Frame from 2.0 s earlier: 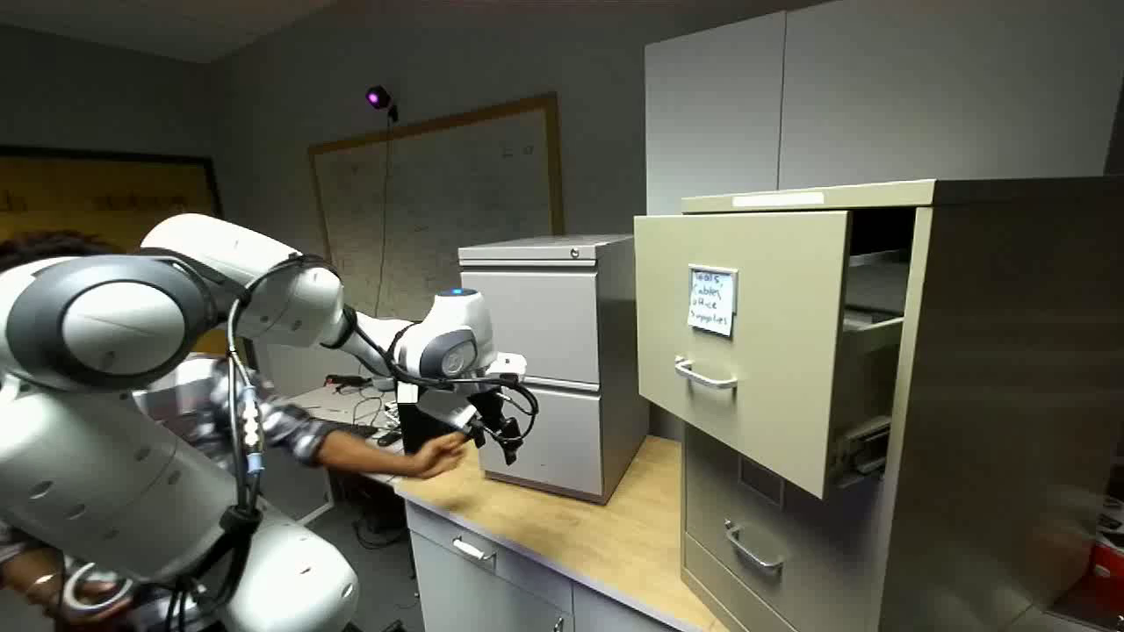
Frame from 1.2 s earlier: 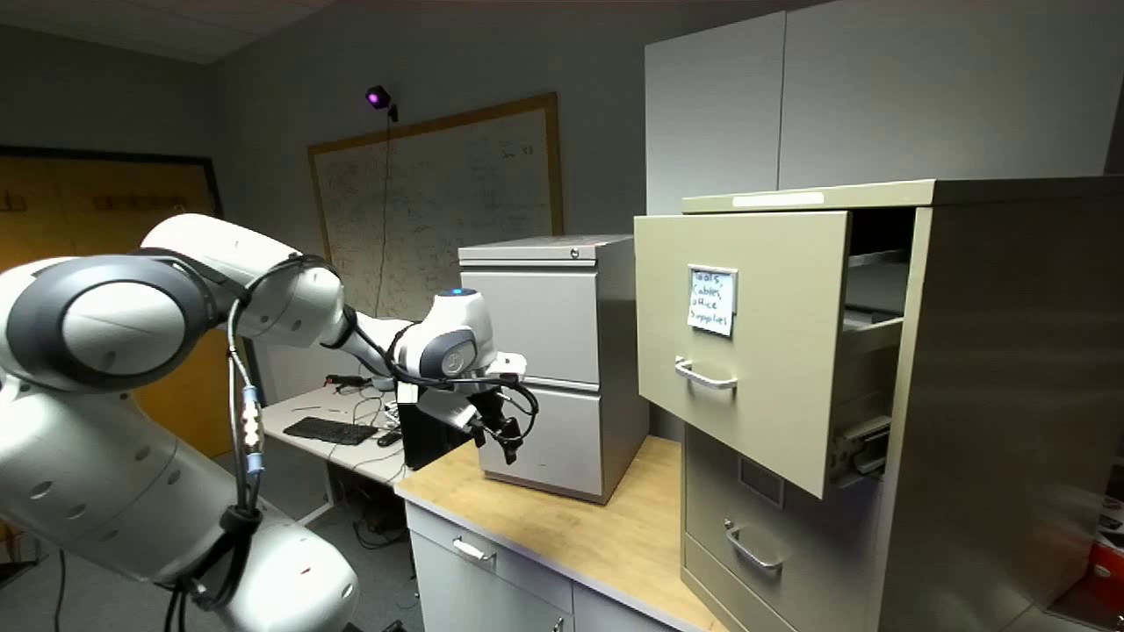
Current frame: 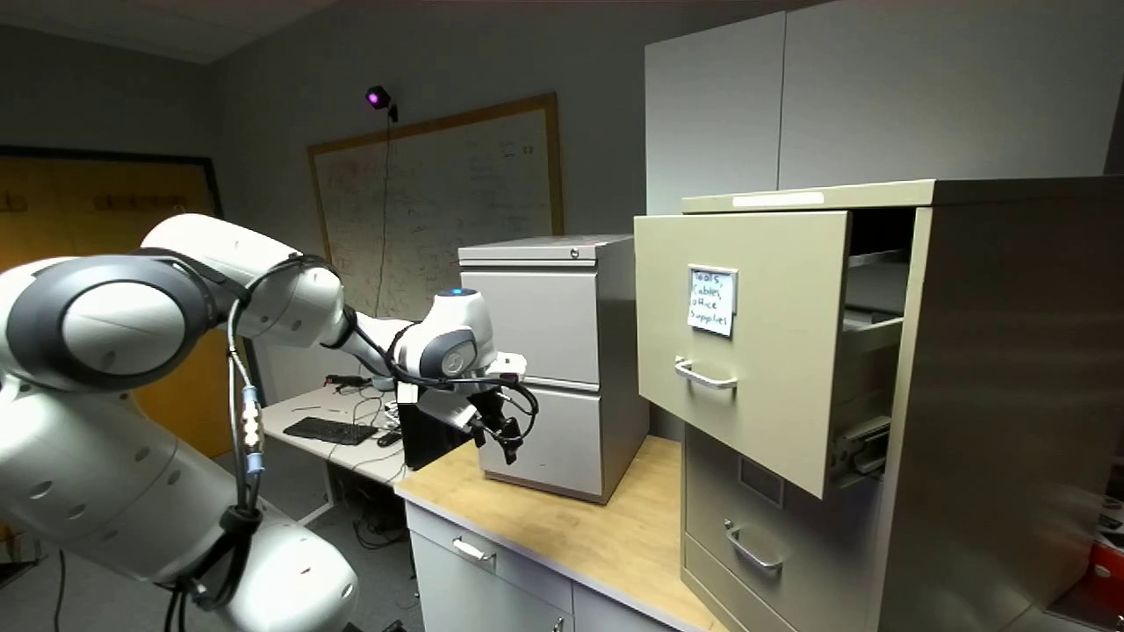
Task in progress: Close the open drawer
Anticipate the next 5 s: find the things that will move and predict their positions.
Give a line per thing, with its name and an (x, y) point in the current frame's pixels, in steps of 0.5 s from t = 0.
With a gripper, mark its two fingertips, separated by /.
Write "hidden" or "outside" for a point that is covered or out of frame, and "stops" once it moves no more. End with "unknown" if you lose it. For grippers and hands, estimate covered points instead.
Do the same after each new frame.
gripper: (511, 462)/(482, 447) (511, 463)/(482, 447) (517, 458)/(487, 444) (521, 445)/(493, 433) (528, 429)/(500, 417) (540, 409)/(528, 400) (565, 370)/(565, 370) (593, 342)/(593, 342) (605, 335)/(605, 335) (609, 326)/(609, 325) (623, 315)/(622, 315)

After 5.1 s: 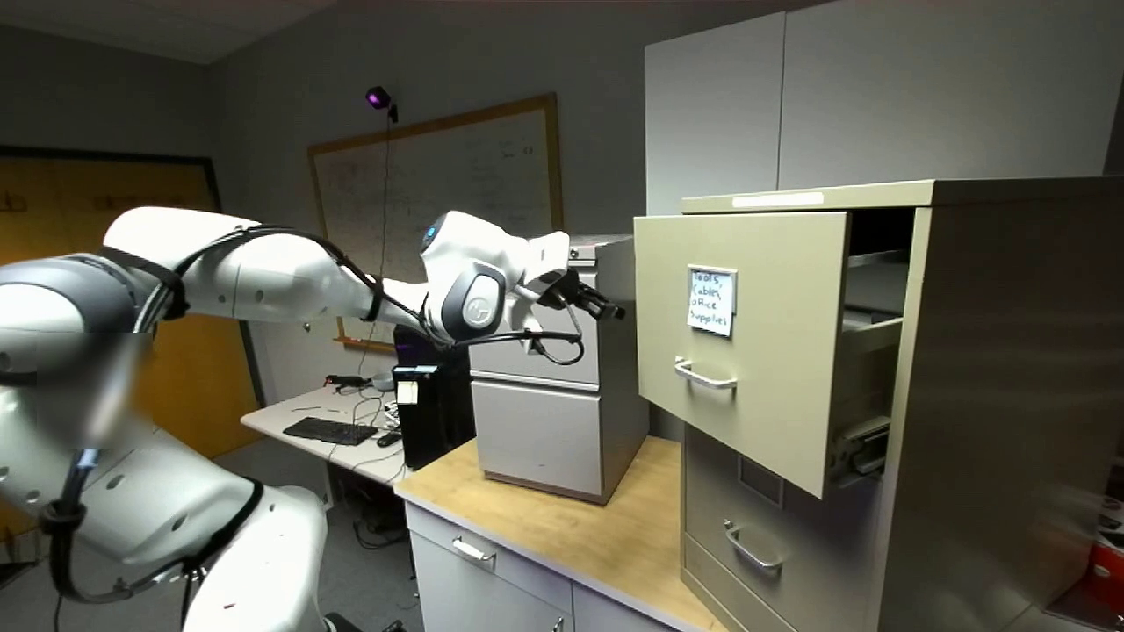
beige filing cabinet drawer with label: (766, 339) (766, 339) (766, 339) (766, 339) (766, 339) (766, 339) (767, 338) (771, 337) (778, 335) (787, 333) (796, 332)
gripper: (623, 314)/(623, 313) (618, 305)/(617, 304) (612, 314)/(611, 314) (597, 343)/(597, 342) (594, 357)/(593, 356) (611, 343)/(611, 342) (638, 330)/(637, 330) (655, 320)/(655, 320) (665, 318)/(665, 318) (678, 315)/(677, 315) (691, 312)/(691, 312)

